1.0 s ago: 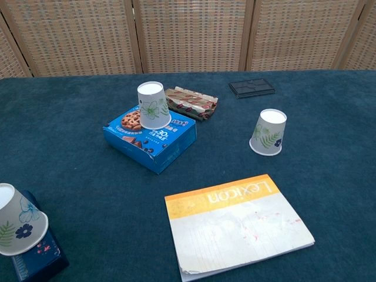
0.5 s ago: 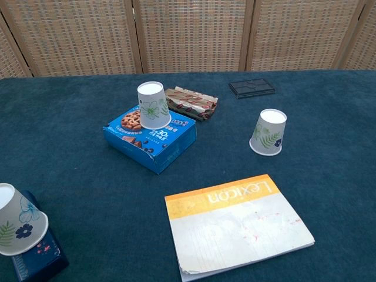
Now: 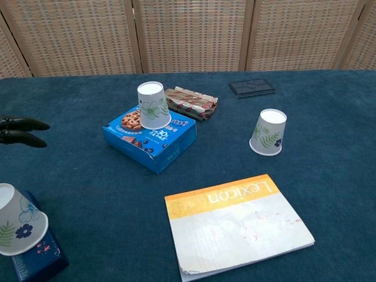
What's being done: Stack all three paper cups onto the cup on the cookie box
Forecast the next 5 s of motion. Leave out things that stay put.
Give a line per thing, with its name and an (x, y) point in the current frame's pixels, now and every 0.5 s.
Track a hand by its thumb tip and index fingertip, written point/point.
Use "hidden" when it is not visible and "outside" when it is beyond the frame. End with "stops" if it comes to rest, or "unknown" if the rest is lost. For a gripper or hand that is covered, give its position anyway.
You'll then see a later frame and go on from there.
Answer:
white floral paper cup: (17, 221) (13, 223) (39, 145) (90, 75) (139, 58) (143, 74) (149, 91) (150, 94) stops
left robot hand: (0, 197)/(46, 145) (0, 217)/(16, 194) (20, 147)/(43, 117) (72, 76)/(92, 47) (128, 56)/(142, 34) (134, 69)/(149, 44) (131, 65)/(159, 18) (52, 69)/(68, 4) outside outside outside
right robot hand: outside outside outside outside outside outside outside outside (330, 144)/(288, 101) (300, 139)/(269, 105) (276, 129)/(258, 107)

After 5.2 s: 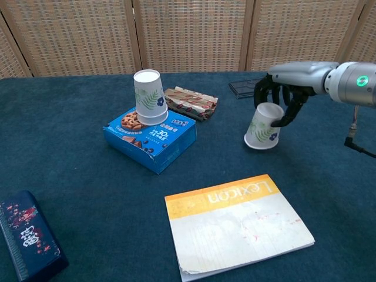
white floral paper cup: (264, 126) (214, 50) (172, 39) (158, 53) (153, 66) (153, 75) (153, 75) (150, 76) (149, 86) (150, 92) (150, 92)
right robot hand: (272, 125)/(257, 107) (221, 46)/(207, 25) (175, 33)/(163, 12) (160, 48)/(147, 28) (160, 55)/(138, 22) (176, 52)/(150, 14) (208, 57)/(189, 48) (196, 64)/(181, 67) (165, 51)/(153, 54) (226, 54)/(199, 20) outside

